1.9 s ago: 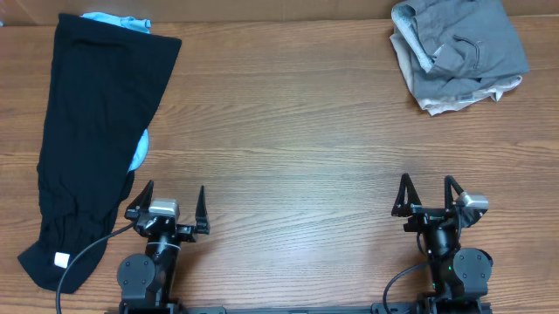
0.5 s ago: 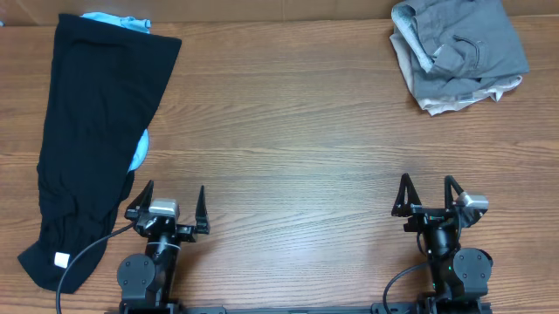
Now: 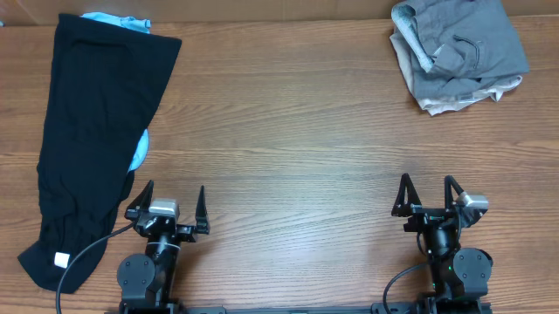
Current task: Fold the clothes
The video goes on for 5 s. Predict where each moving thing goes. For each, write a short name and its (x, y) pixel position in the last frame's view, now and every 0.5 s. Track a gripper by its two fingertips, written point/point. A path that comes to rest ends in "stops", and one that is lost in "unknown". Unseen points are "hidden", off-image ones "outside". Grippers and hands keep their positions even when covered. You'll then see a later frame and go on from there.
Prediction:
black T-shirt: (100, 112) (100, 112) (100, 112) (100, 112) (100, 112) (100, 112) (100, 112) (100, 112) (100, 112) (93, 106) (183, 114)
robot's left gripper: (152, 183)/(199, 186) (152, 183)/(199, 186) (152, 183)/(199, 186) (137, 175)/(190, 179) (124, 126)/(180, 129) (142, 74)/(190, 82) (129, 101)/(167, 105) (133, 125)/(163, 128) (144, 126)/(146, 127) (124, 88)/(124, 88) (209, 42)/(209, 42)
robot's right gripper: (406, 175)/(447, 178) (406, 175)/(447, 178) (406, 174)/(448, 176) (409, 171)/(455, 167) (403, 143)/(449, 140) (365, 113)/(399, 114) (351, 126)/(379, 129) (352, 130)/(379, 135) stops

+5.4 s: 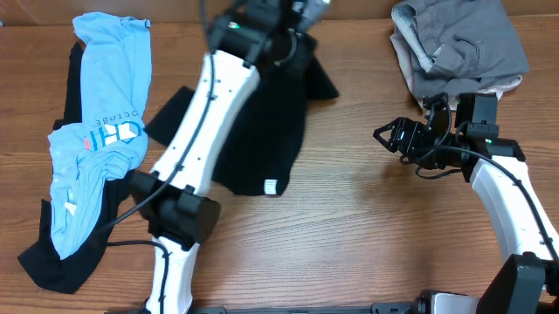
black T-shirt: (255, 120) (257, 119) (259, 117) (260, 116) (260, 116) (274, 123) (298, 134) (319, 142) (327, 144) (322, 144) (315, 145)
robot's left gripper: (301, 45)/(302, 45) (270, 48)/(310, 66) (149, 87)/(191, 86) (145, 92)/(185, 89) (153, 84)/(193, 82) (156, 83)/(197, 82) (157, 84)/(197, 84) (187, 76)/(226, 82) (227, 58)/(264, 69) (228, 76)/(263, 81) (239, 78)/(252, 79)
robot's right gripper: (375, 136)/(398, 147) (354, 145)/(379, 150) (335, 148)/(361, 148) (299, 159)/(325, 154) (288, 165)/(313, 156) (297, 164)/(310, 159) (352, 169)/(352, 169) (428, 161)/(433, 164) (436, 152)/(456, 166) (395, 144)/(416, 154) (373, 145)/(394, 152)

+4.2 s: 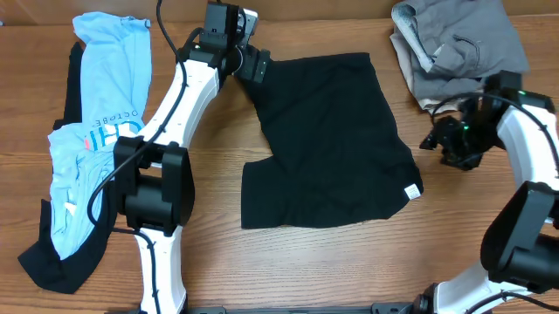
black T-shirt: (327, 144) (320, 144) (313, 145) (306, 146) (266, 144) (266, 144) (266, 144) (268, 142) (278, 131) (257, 135) (239, 161)
robot's left gripper: (224, 50)/(262, 59) (228, 79)/(263, 83) (245, 77)/(245, 77) (200, 63)/(200, 63) (180, 83)/(180, 83) (178, 90)/(178, 90) (176, 93)/(176, 93) (175, 92)/(176, 92) (165, 72)/(165, 72) (109, 62)/(109, 62) (17, 120)/(17, 120)
robot's right gripper: (419, 147)/(439, 160) (386, 145)/(407, 153) (364, 149)/(385, 155) (352, 159)/(372, 165) (346, 174)/(364, 180) (326, 185)/(342, 189) (311, 202)/(329, 206) (317, 198)/(318, 198) (373, 154)/(373, 154) (433, 124)/(433, 125) (473, 152)/(473, 152)

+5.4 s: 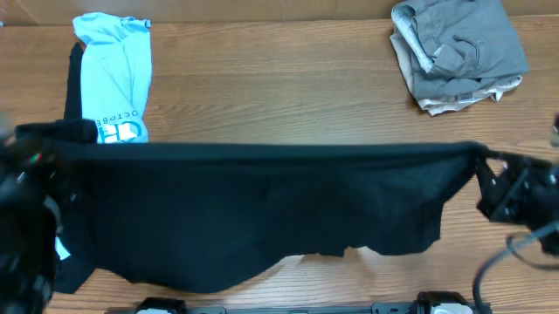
black T-shirt: (245, 205) (266, 174) (275, 157) (275, 157) (275, 157) (275, 157) (274, 156) (273, 156) (274, 158) (276, 162) (277, 166)
robot's left gripper: (29, 140)/(30, 140) (117, 101)/(117, 101) (164, 80)/(164, 80) (173, 78)/(173, 78) (175, 80)/(175, 80) (175, 82)/(175, 82) (166, 76)/(166, 76) (163, 72)/(163, 72) (161, 85)/(166, 85) (181, 125)/(182, 125) (193, 100)/(210, 99)
robot's right gripper: (476, 154)/(477, 154) (424, 102)/(425, 102) (388, 91)/(388, 91) (369, 78)/(387, 83) (327, 117)/(345, 120) (330, 125)/(331, 125) (354, 99)/(354, 99) (359, 100)/(360, 100) (362, 103)/(363, 103) (369, 106)/(369, 106) (371, 105)/(372, 105)

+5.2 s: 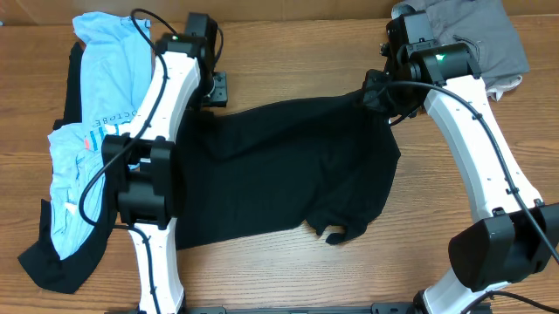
black T-shirt: (278, 167) (280, 169) (280, 170) (279, 169) (277, 168) (274, 161) (284, 137) (281, 213) (280, 263) (283, 205) (286, 147)
robot's left gripper: (198, 105)/(217, 103) (200, 126)/(218, 125) (189, 143)/(197, 144) (191, 124)/(202, 123) (199, 117)/(199, 117) (166, 61)/(166, 61) (93, 44)/(93, 44) outside outside (94, 78)/(94, 78) (151, 42)/(152, 42)
robot's right gripper: (371, 105)/(372, 105) (371, 105)/(372, 105) (371, 105)/(372, 105) (371, 105)/(372, 105) (371, 103)/(371, 103) (396, 93)/(396, 93) (458, 106)/(458, 106) outside (554, 173)/(554, 173) (422, 75)/(422, 75) (379, 41)/(379, 41)

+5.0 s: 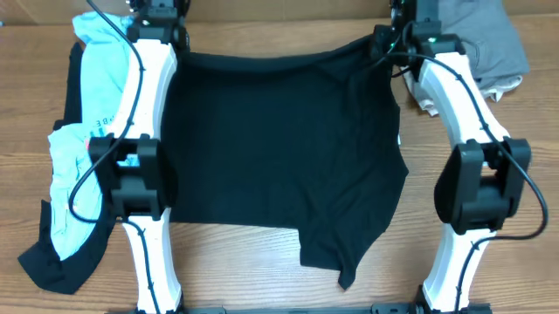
black T-shirt: (286, 147) (285, 154) (284, 162) stops
robot's left gripper: (151, 42)/(152, 42) (154, 47)/(154, 47) (149, 91)/(149, 91) (155, 111)/(155, 111) (139, 128)/(179, 124) (113, 75)/(162, 64) (111, 101)/(170, 89) (107, 178)/(153, 153) (123, 213)/(146, 187) (136, 222)/(154, 198) (147, 201)/(147, 201)
robot's right gripper: (379, 41)/(379, 41) (373, 47)/(373, 47) (388, 96)/(388, 96) (388, 129)/(390, 130) (379, 134)/(399, 140) (400, 101)/(429, 110) (417, 135)/(446, 142) (384, 188)/(410, 197) (360, 207)/(383, 217) (359, 212)/(382, 222) (360, 217)/(380, 228)

